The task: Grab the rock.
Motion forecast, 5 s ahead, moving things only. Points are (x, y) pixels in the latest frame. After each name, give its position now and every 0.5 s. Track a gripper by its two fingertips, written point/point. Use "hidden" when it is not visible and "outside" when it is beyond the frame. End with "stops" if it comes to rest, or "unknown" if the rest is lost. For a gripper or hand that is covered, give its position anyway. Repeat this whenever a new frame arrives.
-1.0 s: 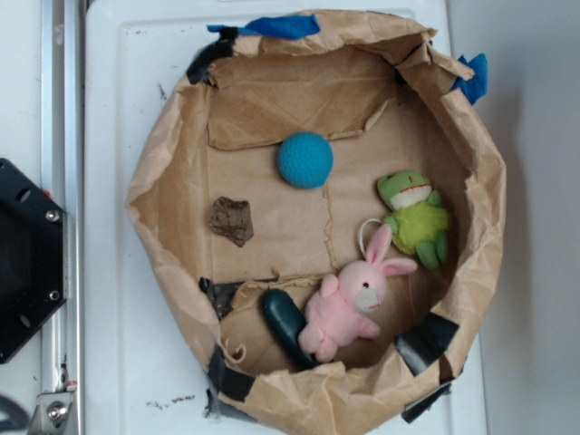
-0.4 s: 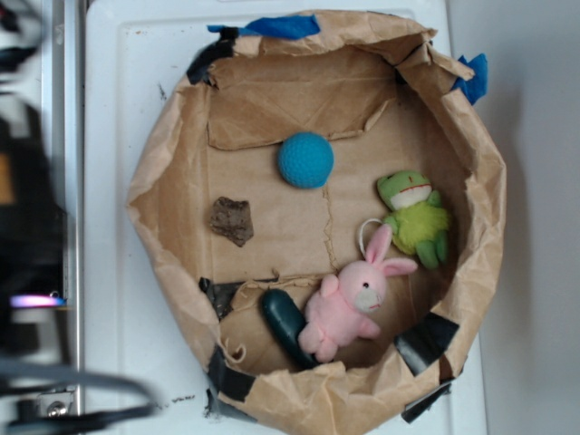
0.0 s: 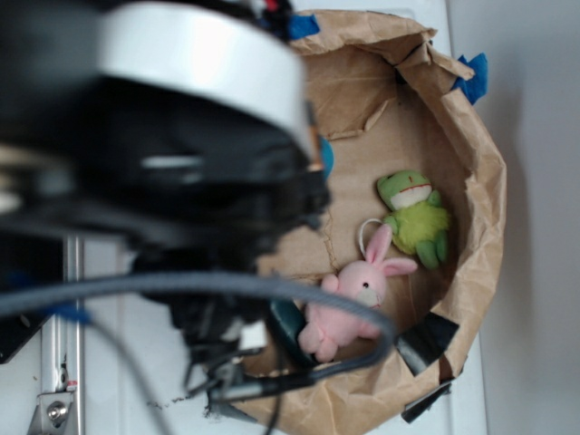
robot's right gripper: (218, 177)/(233, 314) (306, 154)/(310, 258) (268, 171)/(260, 261) (258, 183)/(248, 276) (258, 183)/(248, 275) (250, 191)/(236, 280) (249, 190)/(237, 273) (263, 179)/(255, 257) (229, 206)/(215, 283) (214, 235)/(202, 294) (217, 236)/(206, 288)

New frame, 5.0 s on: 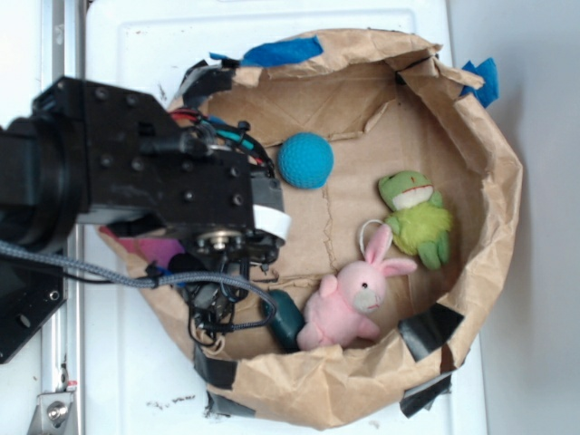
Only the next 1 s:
robot's right gripper: (217, 236)/(206, 288) (226, 230)/(217, 283) (260, 197)/(263, 261)

